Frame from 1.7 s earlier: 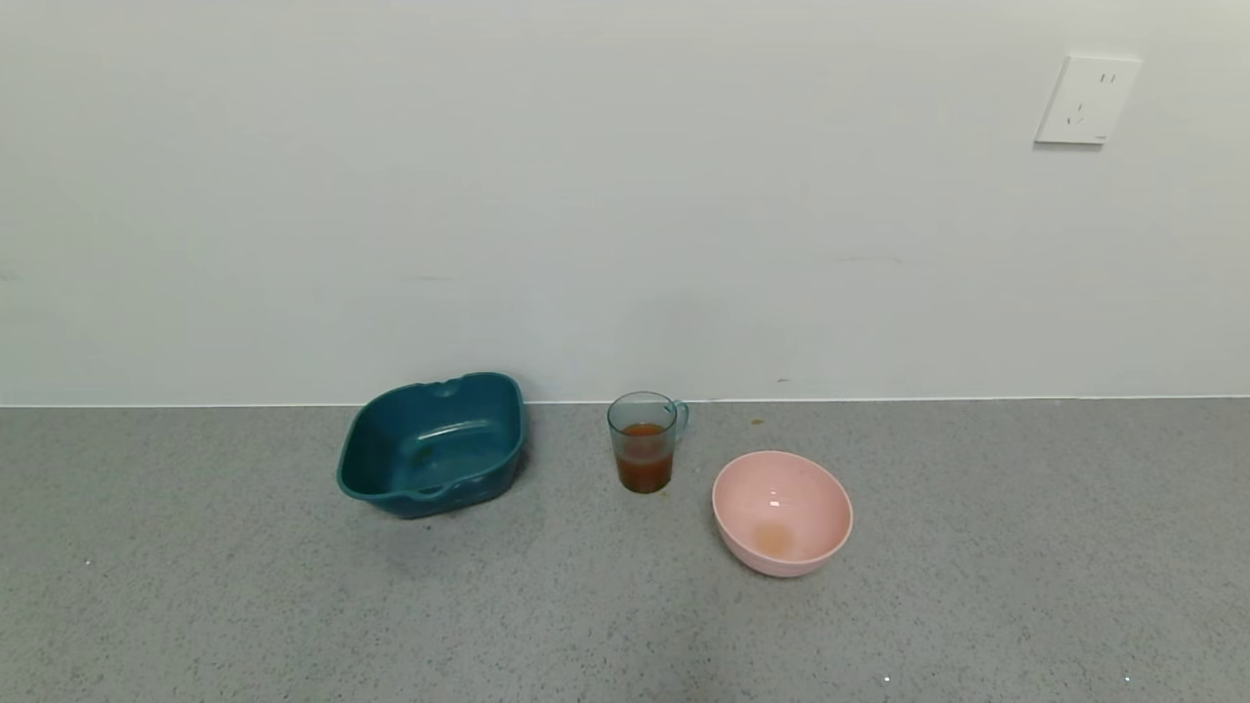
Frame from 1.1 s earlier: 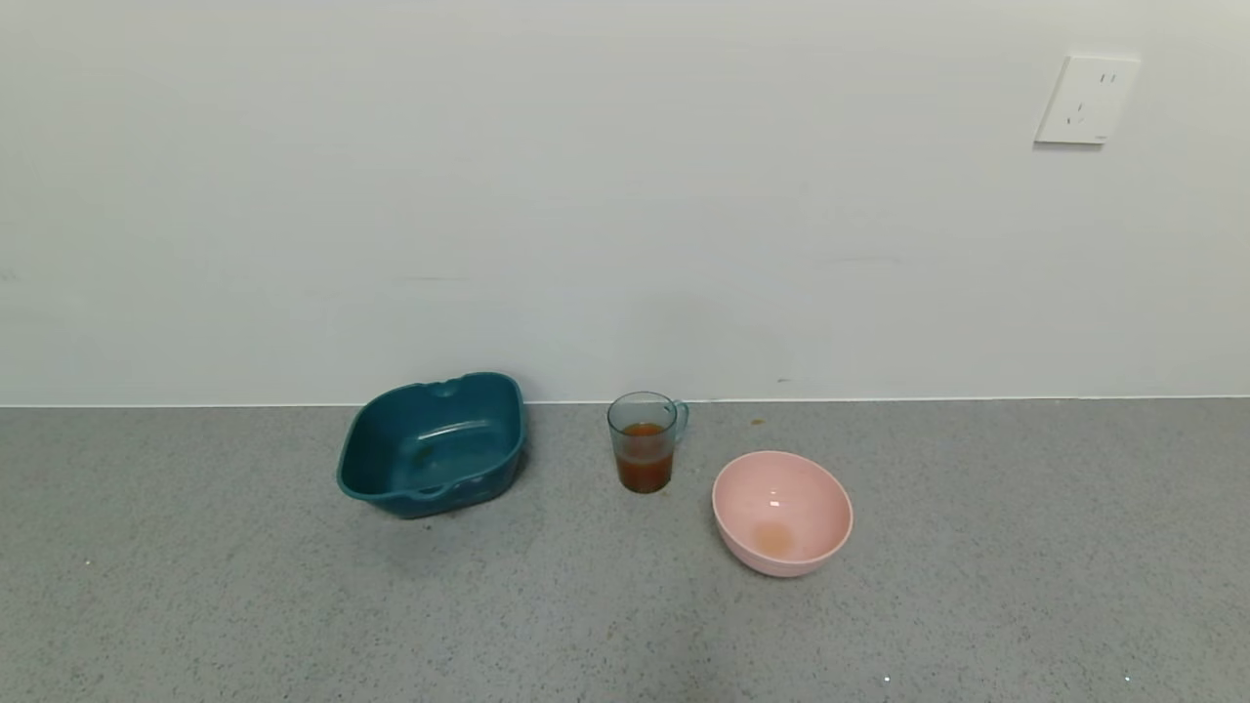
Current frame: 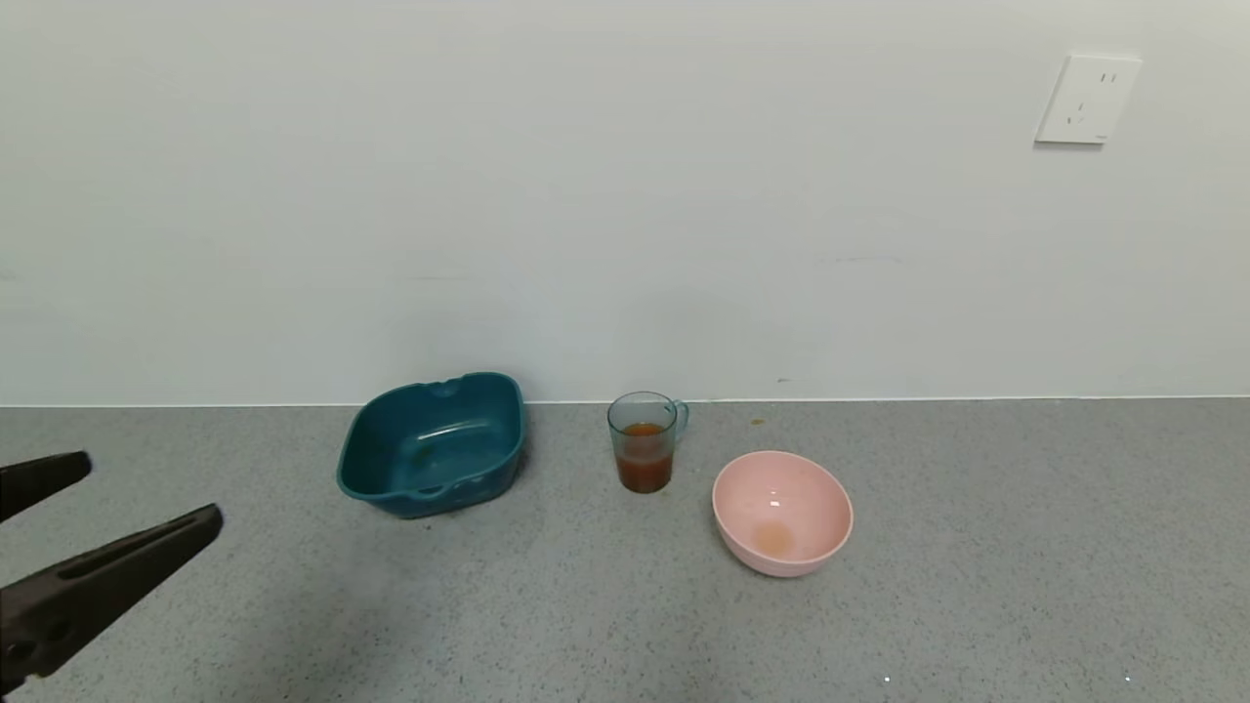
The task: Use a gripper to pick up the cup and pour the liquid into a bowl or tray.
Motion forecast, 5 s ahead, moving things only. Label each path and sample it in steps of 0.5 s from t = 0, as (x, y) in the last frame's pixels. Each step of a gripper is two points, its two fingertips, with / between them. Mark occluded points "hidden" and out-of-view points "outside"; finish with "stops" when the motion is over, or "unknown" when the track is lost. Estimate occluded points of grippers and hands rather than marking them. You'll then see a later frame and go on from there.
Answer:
robot's left gripper: (98, 453)/(229, 497) (358, 405)/(457, 447) (483, 438)/(566, 477) (547, 455)/(620, 492) (580, 459)/(646, 491) (590, 466)/(655, 492) (599, 457)/(662, 479) (604, 455)/(666, 475) (609, 447)/(670, 466) (611, 443)/(673, 461) (614, 439)/(675, 456)

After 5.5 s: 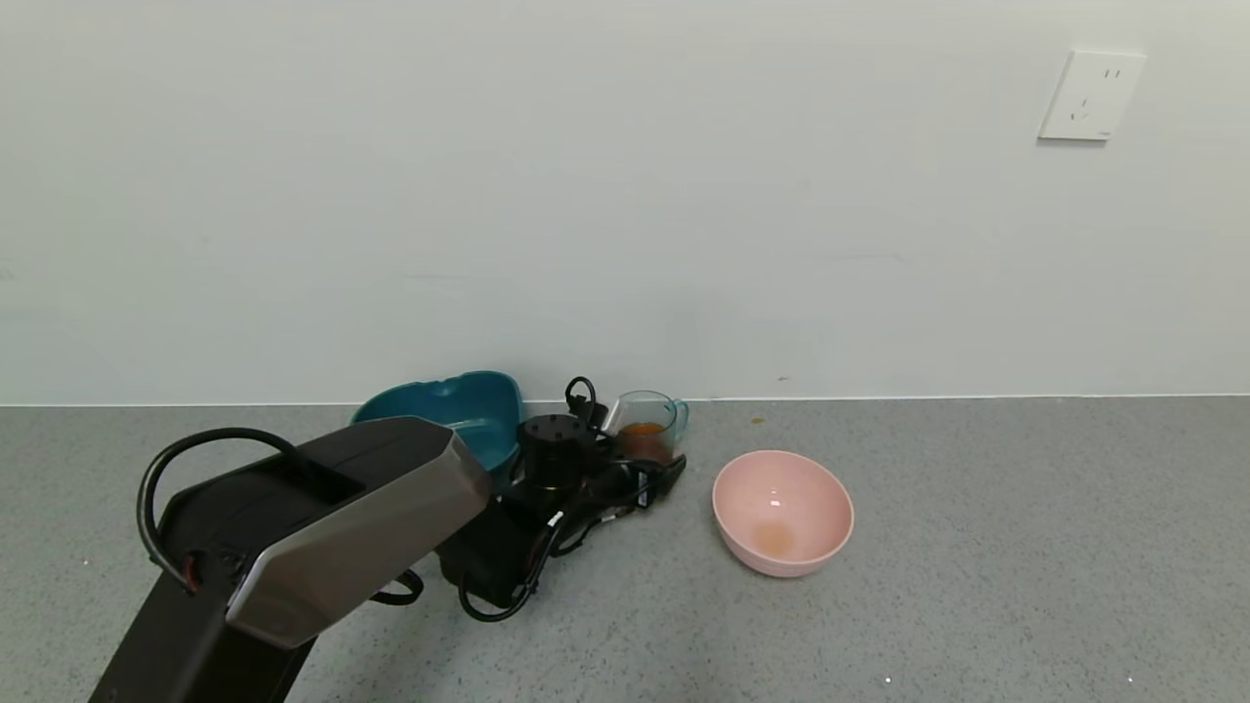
translucent blue cup: (644, 441) (644, 441) (644, 439) (644, 437) (641, 418) (644, 396) (657, 387) (669, 379) (689, 389) (696, 405) (699, 414)
robot's left gripper: (617, 439)/(678, 456) (619, 435)/(678, 451) (625, 436)/(671, 449) (624, 436)/(670, 449) (618, 418)/(667, 430) (615, 385)/(669, 399) (615, 368)/(670, 390) (633, 373)/(688, 402) (651, 383)/(705, 417) (655, 399)/(707, 439) (656, 400)/(704, 443)

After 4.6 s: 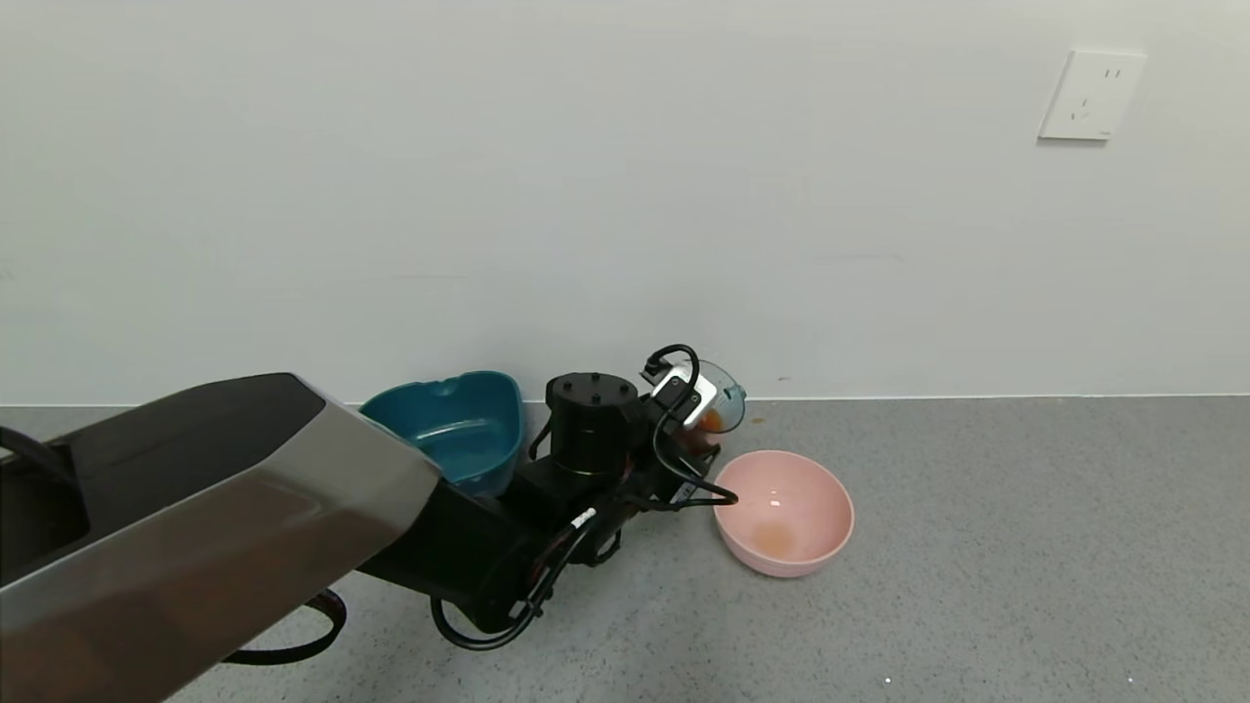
translucent blue cup: (697, 408) (700, 415) (702, 420) (706, 420) (709, 420) (712, 423) stops
robot's left gripper: (654, 399)/(706, 440) (657, 401)/(705, 444) (662, 400)/(707, 446) (671, 388)/(713, 438) stops

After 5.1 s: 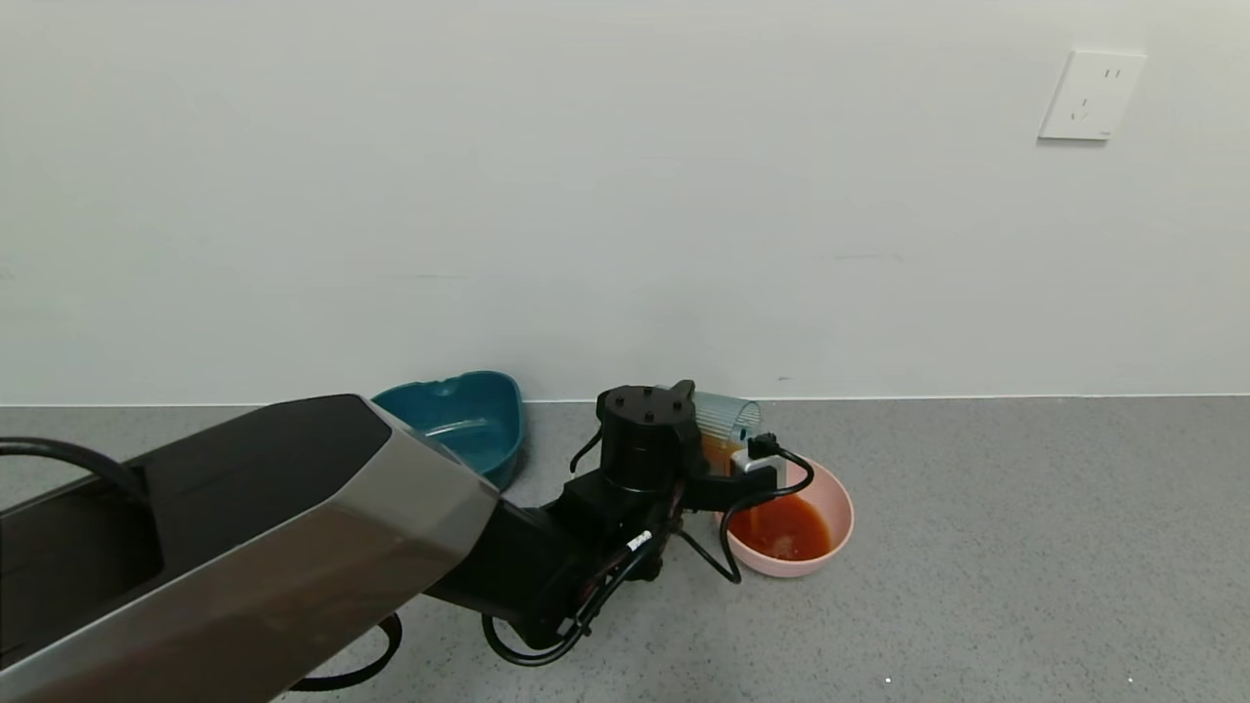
translucent blue cup: (713, 432) (721, 431) (725, 428) (728, 425) (731, 423) (732, 419) (732, 417) (731, 423) (714, 420) (689, 412) (664, 404)
robot's left gripper: (684, 388)/(688, 446) (695, 389)/(695, 448) (703, 382)/(698, 441) (710, 378)/(700, 436) (722, 380)/(707, 438) (727, 373)/(709, 430) (726, 374)/(709, 431) (712, 377)/(714, 436) (702, 381)/(720, 442) (659, 378)/(684, 438) (612, 383)/(647, 442)

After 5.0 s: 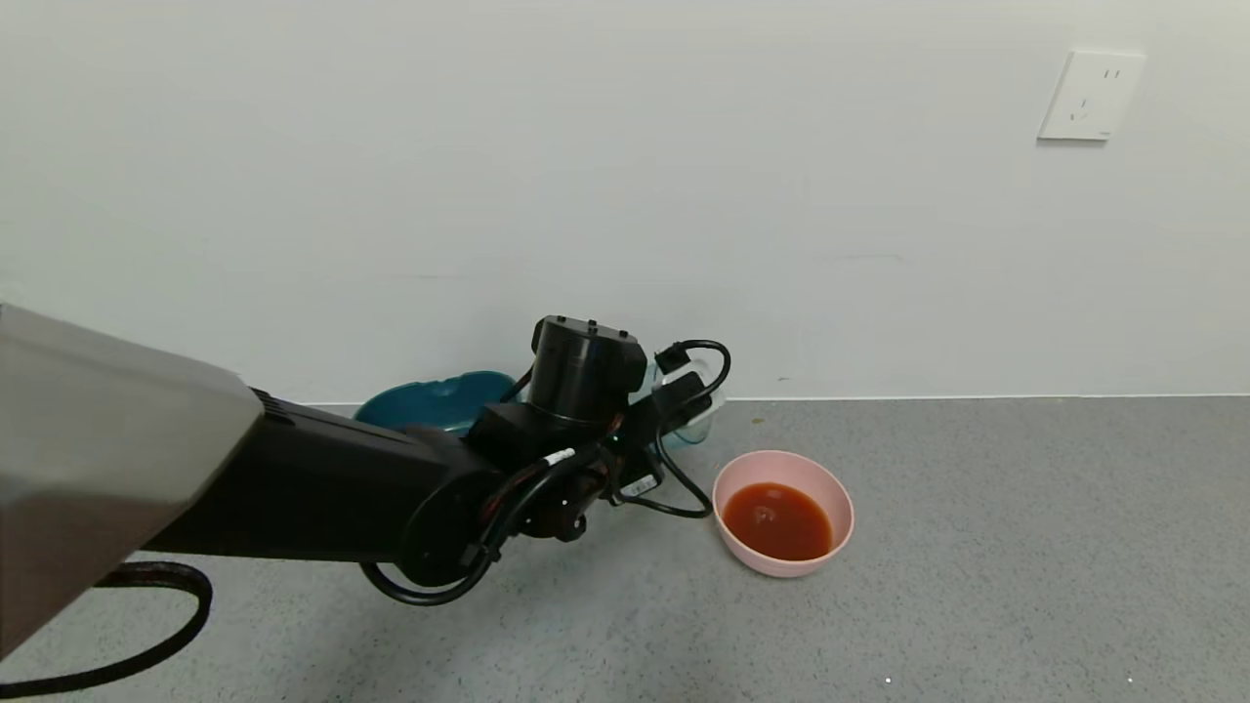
translucent blue cup: (664, 404) (624, 410) (609, 402) (618, 388) (627, 387) (638, 392) (642, 398) (643, 407) (643, 417) stops
robot's left gripper: (612, 383)/(647, 442) (583, 398)/(628, 450) (573, 397)/(626, 436) (586, 390)/(643, 418) (603, 389)/(659, 410) (619, 391)/(672, 405) (624, 400)/(675, 410) (621, 407)/(670, 415) (622, 418)/(670, 425) stops

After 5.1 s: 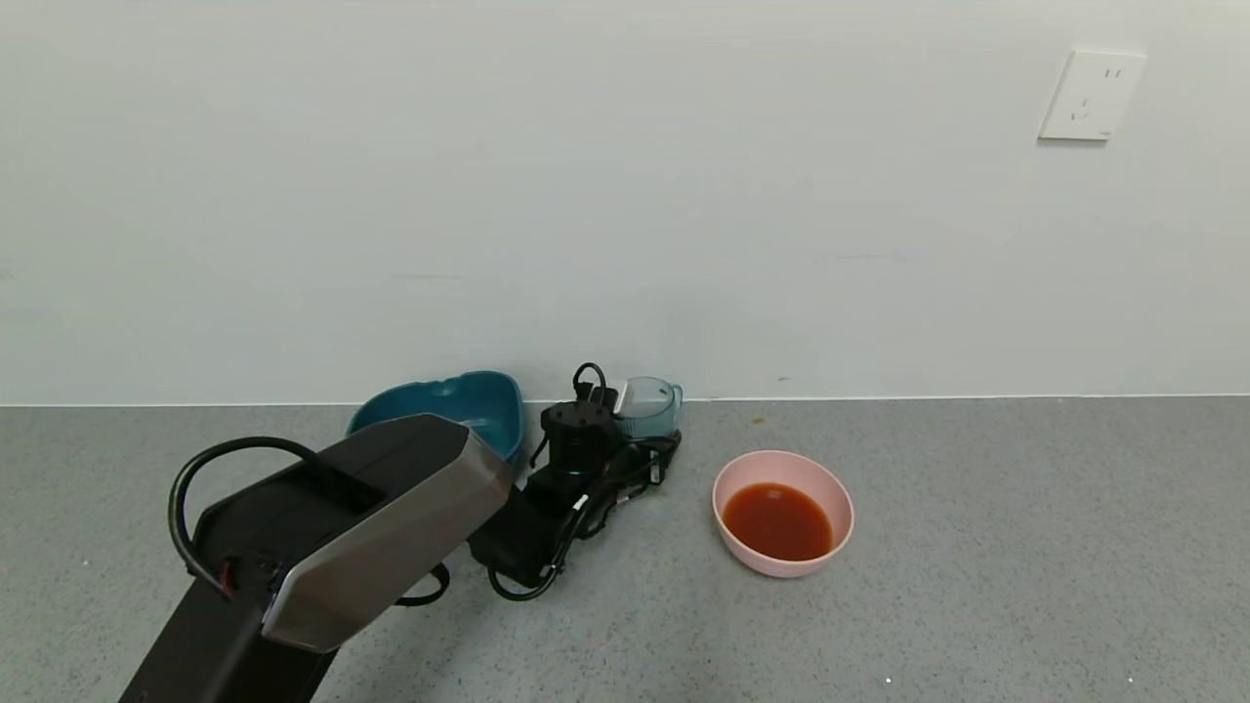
robot's left gripper: (623, 425)/(671, 432) (625, 427)/(672, 434) (619, 428)/(676, 437) (616, 429)/(677, 439) (606, 428)/(670, 439) (584, 437)/(655, 451) (531, 432)/(613, 453) (430, 448)/(530, 483) (225, 477)/(353, 523) outside/(134, 584) outside

